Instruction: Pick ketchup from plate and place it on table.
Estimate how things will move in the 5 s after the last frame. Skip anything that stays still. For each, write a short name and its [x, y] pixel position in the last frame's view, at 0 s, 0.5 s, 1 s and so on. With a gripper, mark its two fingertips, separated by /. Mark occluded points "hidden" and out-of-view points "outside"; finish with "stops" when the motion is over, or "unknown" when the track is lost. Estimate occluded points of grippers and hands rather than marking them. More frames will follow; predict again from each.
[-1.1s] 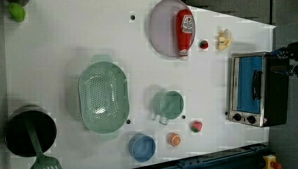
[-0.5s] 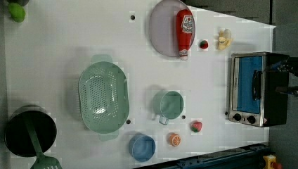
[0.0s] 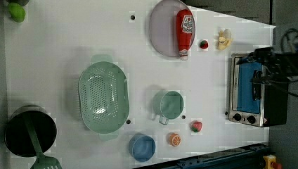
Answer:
red ketchup bottle: [185, 33] [185, 33] [185, 33] [185, 33] [185, 32] [185, 30] [187, 30] [205, 36] [236, 47] [230, 72] [204, 88]
black robot gripper: [237, 63]/[251, 80] [217, 53]/[232, 68] [198, 47]/[213, 57] [186, 45]/[200, 51] [181, 38]/[194, 42] [179, 34]/[188, 37] [179, 32]/[185, 34] [197, 37]/[203, 39] [228, 46]/[232, 49] [222, 72]/[227, 74] [198, 88]/[203, 90]

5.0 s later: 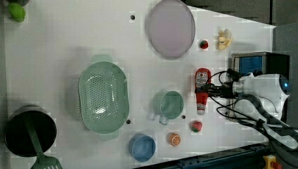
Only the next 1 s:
red ketchup bottle: [202, 90] [199, 89] [196, 88]
black robot gripper: [196, 90]/[201, 91] [206, 81]/[214, 87] [217, 73]/[228, 82]

